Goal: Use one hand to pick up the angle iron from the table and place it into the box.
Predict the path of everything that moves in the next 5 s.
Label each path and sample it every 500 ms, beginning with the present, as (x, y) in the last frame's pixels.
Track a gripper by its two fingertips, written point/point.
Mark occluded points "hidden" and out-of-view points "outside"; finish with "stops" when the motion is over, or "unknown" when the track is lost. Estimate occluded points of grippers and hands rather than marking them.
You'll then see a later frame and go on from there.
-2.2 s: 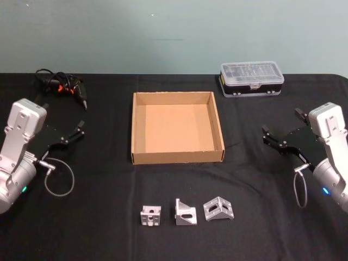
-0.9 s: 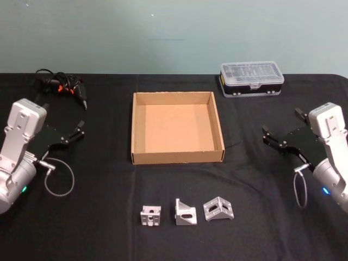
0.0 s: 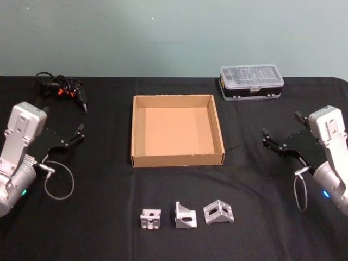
robot's right gripper: (266, 130)/(297, 113) (261, 134)/(291, 118) (261, 134)/(289, 117) (240, 173)/(256, 142) (237, 208)/(244, 173) (239, 223)/(242, 187) (231, 226)/(232, 191) (223, 225)/(225, 191) (219, 225)/(220, 191) (218, 228)/(218, 194) (218, 222)/(218, 200)

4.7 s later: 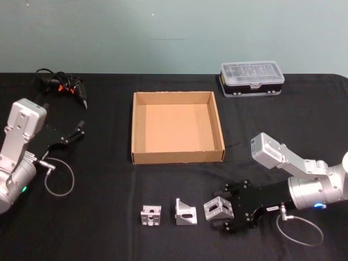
silver angle bracket: (219, 209) (218, 208) (217, 204) (225, 172) (221, 143) (208, 131) (204, 133) (203, 138) (201, 142) stops
robot's right gripper: (218, 227)/(218, 197) (218, 218)/(218, 202) (217, 214)/(218, 199) (222, 181)/(227, 166) (219, 145)/(228, 132) (202, 136)/(211, 125) (196, 136)/(205, 125) (193, 142)/(204, 129) (192, 143)/(212, 121) (199, 133)/(220, 110) (207, 138)/(227, 111)

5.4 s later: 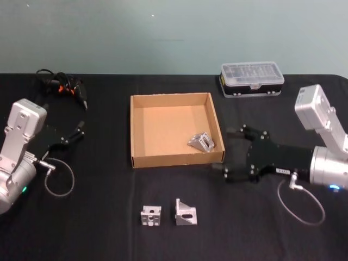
silver angle bracket: (185, 214) (185, 214) (185, 214) (185, 215) (185, 216) (185, 216) (185, 214) (185, 205) (193, 176) (201, 137) (193, 124)
robot's right gripper: (216, 168)/(229, 135) (214, 210)/(219, 172) (202, 237)/(204, 198) (189, 233)/(191, 197) (178, 227)/(181, 192) (173, 229)/(176, 193) (172, 225)/(174, 201) (172, 221)/(173, 204) (178, 188)/(182, 171) (189, 136)/(198, 122) (180, 125)/(190, 114)

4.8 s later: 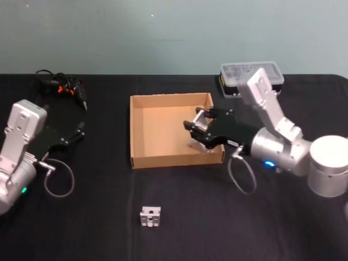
silver angle bracket: (200, 121) (182, 128) (177, 132) (176, 138) (178, 143) stops
robot's right gripper: (187, 124)/(197, 113) (169, 129)/(179, 119) (164, 134)/(174, 124) (166, 137)/(176, 126) (165, 140)/(186, 120) (177, 124)/(201, 104) (184, 142)/(206, 115) (176, 199)/(189, 160) (167, 236)/(172, 194) (158, 238)/(163, 198) (150, 238)/(156, 199)

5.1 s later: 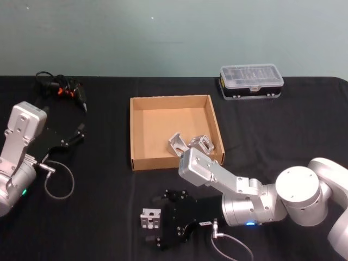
silver angle bracket: (151, 219) (151, 217) (151, 215) (150, 216) (151, 216) (154, 205) (169, 165) (187, 119) (187, 108) (188, 111) (190, 118)
robot's right gripper: (150, 238)/(157, 200) (150, 236)/(156, 199) (148, 237)/(154, 200) (145, 233)/(150, 207) (148, 222)/(150, 214) (149, 217)/(150, 213) (169, 162)/(170, 159) (185, 119)/(188, 116) (185, 106)/(187, 104) (185, 112)/(188, 110) (186, 118)/(189, 116)

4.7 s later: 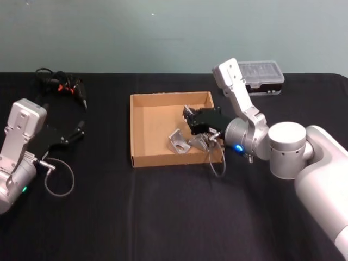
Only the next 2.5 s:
silver angle bracket: (190, 114) (190, 121) (191, 126) stops
robot's right gripper: (186, 115)/(189, 113) (186, 119)/(189, 117) (182, 120)/(190, 115) (192, 110)/(213, 98) (224, 118)/(251, 103) (242, 136)/(268, 122)

